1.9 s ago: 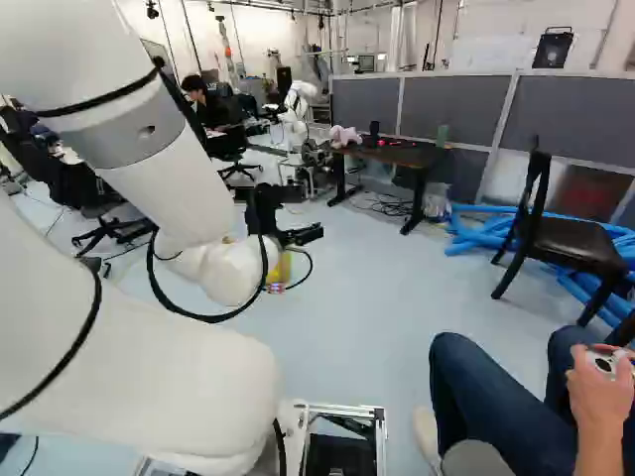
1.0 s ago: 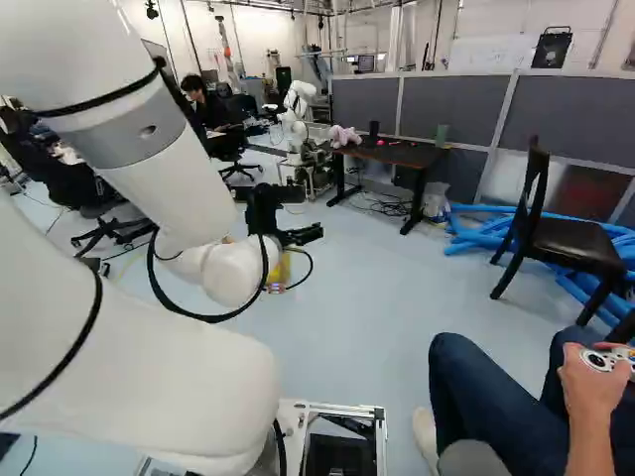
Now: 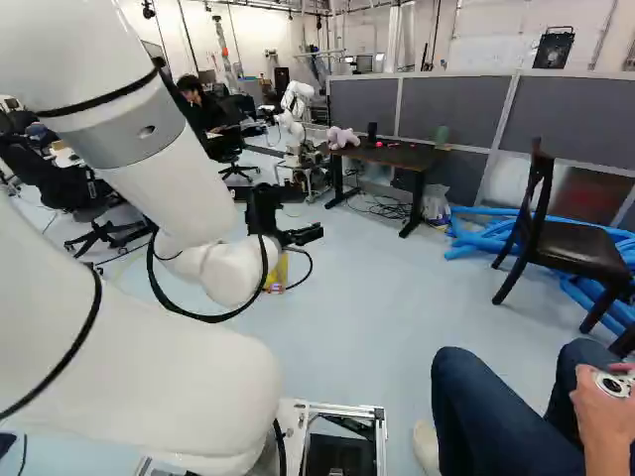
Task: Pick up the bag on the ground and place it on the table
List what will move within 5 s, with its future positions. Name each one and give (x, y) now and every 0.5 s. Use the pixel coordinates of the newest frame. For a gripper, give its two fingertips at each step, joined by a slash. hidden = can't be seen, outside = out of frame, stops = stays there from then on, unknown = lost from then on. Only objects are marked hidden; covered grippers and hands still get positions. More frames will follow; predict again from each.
yellow lemon-print tote bag: (256, 267) (263, 270) (275, 275) (289, 282) (304, 292) (321, 307) (332, 325) (335, 343) (335, 354) stops
black robot gripper: (323, 234)/(319, 225) (323, 234)/(319, 225) (323, 234)/(319, 225) (323, 234)/(319, 225) (323, 234)/(319, 225) (323, 234)/(319, 225) (323, 234)/(319, 225) (323, 234)/(319, 225) (324, 230)/(320, 222) (328, 225)/(324, 219) (337, 233)/(333, 228)

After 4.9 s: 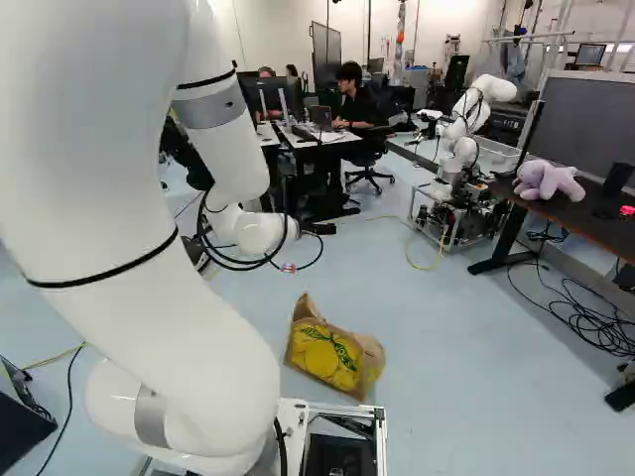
black robot gripper: (336, 230)/(332, 225) (340, 243)/(338, 238) (343, 257)/(343, 251) (345, 271)/(346, 265) (345, 285)/(349, 279) (346, 299)/(351, 292) (340, 310)/(346, 303) (333, 320)/(338, 313) (327, 327)/(331, 319) (323, 331)/(327, 322) (319, 334)/(324, 325)

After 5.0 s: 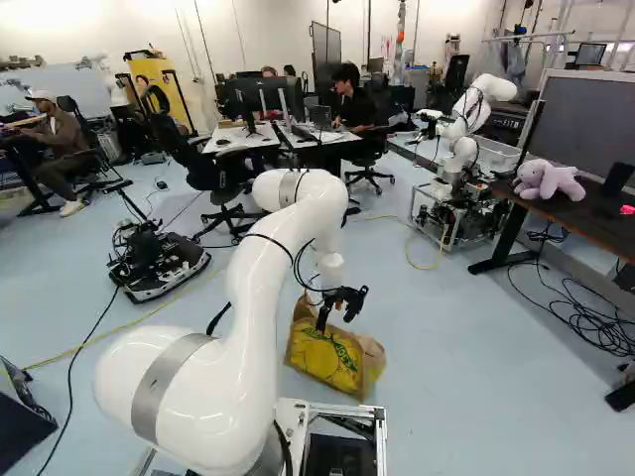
yellow lemon-print tote bag: (335, 354) (335, 354) (335, 354) (335, 354) (336, 352) (335, 348) (333, 346) (330, 343) (328, 343) (325, 345) (322, 347)
black robot gripper: (319, 334)/(324, 325) (316, 339)/(323, 329) (319, 343)/(326, 331) (322, 344)/(328, 333) (326, 340)/(330, 334) (326, 336)/(328, 332) (323, 333)/(325, 329) (320, 330)/(322, 326) (317, 331)/(319, 327) (313, 333)/(315, 329) (310, 336)/(312, 332)

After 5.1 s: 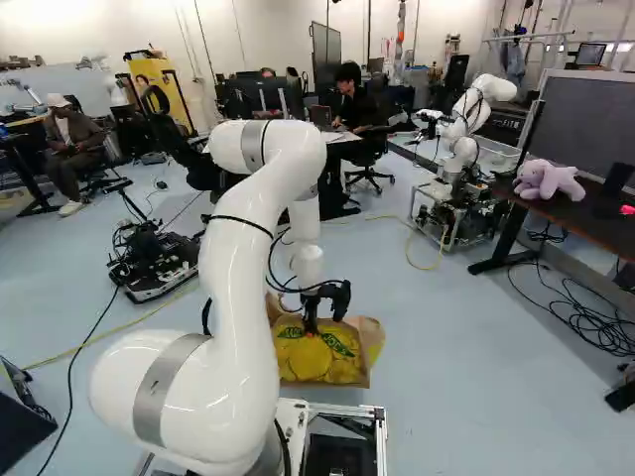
yellow lemon-print tote bag: (321, 347) (319, 353) (320, 359) (320, 364) (320, 360) (315, 340) (310, 327) (305, 310) (301, 297) (295, 288) (295, 278)
black robot gripper: (310, 336)/(312, 332) (308, 341)/(310, 337) (306, 347)/(309, 343) (305, 352)/(308, 348) (304, 348)/(307, 344) (301, 333)/(304, 329) (296, 319)/(299, 315) (293, 303)/(296, 299) (290, 290)/(293, 286) (285, 278)/(288, 274) (290, 266)/(292, 263)

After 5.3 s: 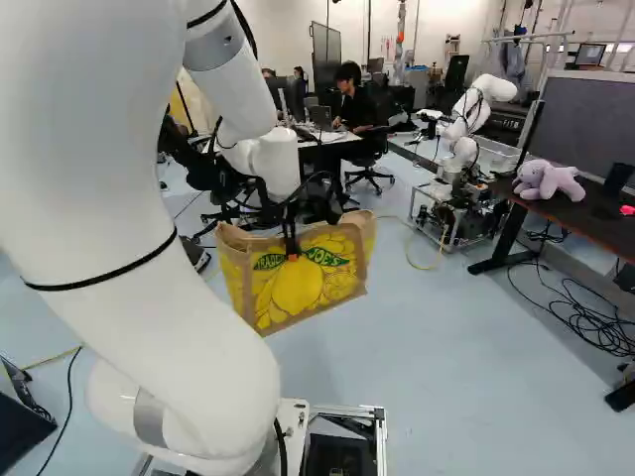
yellow lemon-print tote bag: (296, 273) (297, 266) (297, 253) (297, 241) (296, 224) (295, 208) (293, 198) stops
black robot gripper: (293, 260)/(295, 256) (299, 253)/(301, 249) (298, 240)/(300, 237) (298, 228)/(300, 224) (298, 212)/(300, 208) (298, 196)/(300, 192) (297, 186)/(299, 182) stops

